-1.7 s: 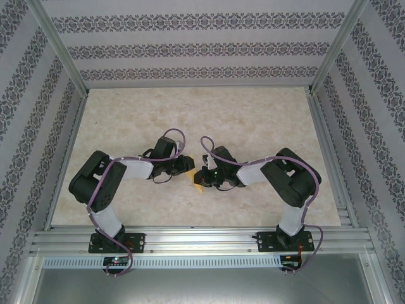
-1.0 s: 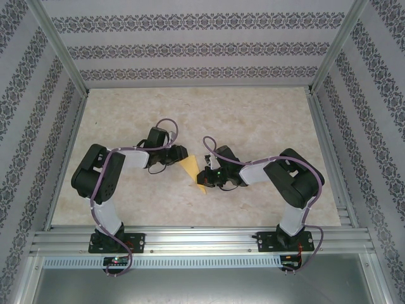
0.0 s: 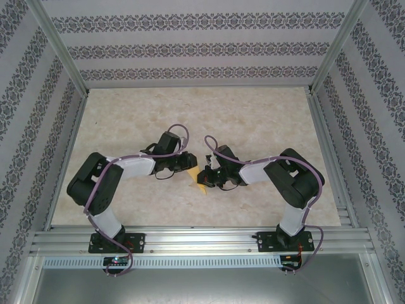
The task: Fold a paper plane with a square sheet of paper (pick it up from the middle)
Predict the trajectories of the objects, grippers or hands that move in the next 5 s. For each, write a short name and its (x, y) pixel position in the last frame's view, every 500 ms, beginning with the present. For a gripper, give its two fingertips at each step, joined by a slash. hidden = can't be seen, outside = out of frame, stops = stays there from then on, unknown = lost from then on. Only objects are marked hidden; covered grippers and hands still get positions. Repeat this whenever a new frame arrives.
robot's left gripper: (192, 165)/(196, 164) (194, 167)/(197, 166) (194, 167)/(198, 166) (194, 167)/(197, 166) (194, 167)/(198, 165) (194, 167)/(198, 166) (194, 167)/(198, 166) (194, 167)/(198, 165) (187, 160)/(192, 158) (174, 144)/(183, 141) (175, 166)/(192, 164)
robot's right gripper: (197, 183)/(197, 183) (198, 183)/(198, 183) (193, 177)/(193, 177) (196, 185)/(196, 186) (201, 191)/(201, 192) (205, 196)/(205, 196) (195, 177)/(196, 178) (197, 186)/(197, 186) (198, 187)/(198, 187) (197, 189)/(198, 189) (227, 162)/(233, 166)

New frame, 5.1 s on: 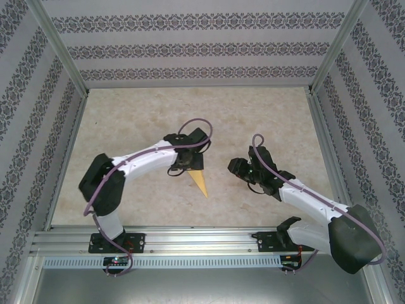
robot's left gripper: (179, 166)/(196, 165) (186, 169)/(201, 168) (187, 169)/(197, 169) (183, 173)/(187, 173) (182, 175)/(182, 175) stops
robot's right gripper: (229, 165)/(235, 169) (230, 169)/(236, 173) (227, 172)/(234, 176) (217, 173)/(224, 176) (203, 176)/(209, 178) (193, 174)/(200, 175) (191, 177)/(199, 178) (187, 179)/(195, 181) (189, 185)/(196, 185) stops

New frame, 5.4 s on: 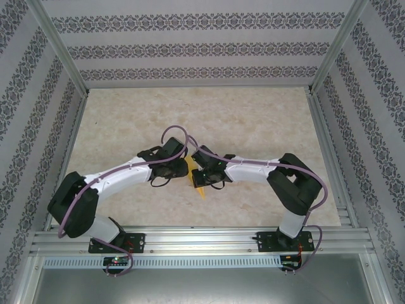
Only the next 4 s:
yellow folded paper plane: (194, 174) (204, 164) (211, 155) stops
robot's left gripper: (179, 171)/(184, 170) (163, 163)/(170, 161) (154, 166)/(161, 163) (153, 169)/(161, 166) (151, 169)/(161, 166) (137, 167)/(158, 161) (100, 162)/(123, 152) (105, 152)/(128, 146) (116, 144)/(138, 143)
robot's right gripper: (195, 182)/(196, 182) (213, 160)/(213, 160) (211, 161)/(211, 161) (209, 162)/(212, 162) (207, 153)/(218, 153) (254, 126)/(278, 131) (270, 143)/(292, 147) (269, 139)/(290, 141) (271, 133)/(293, 136)

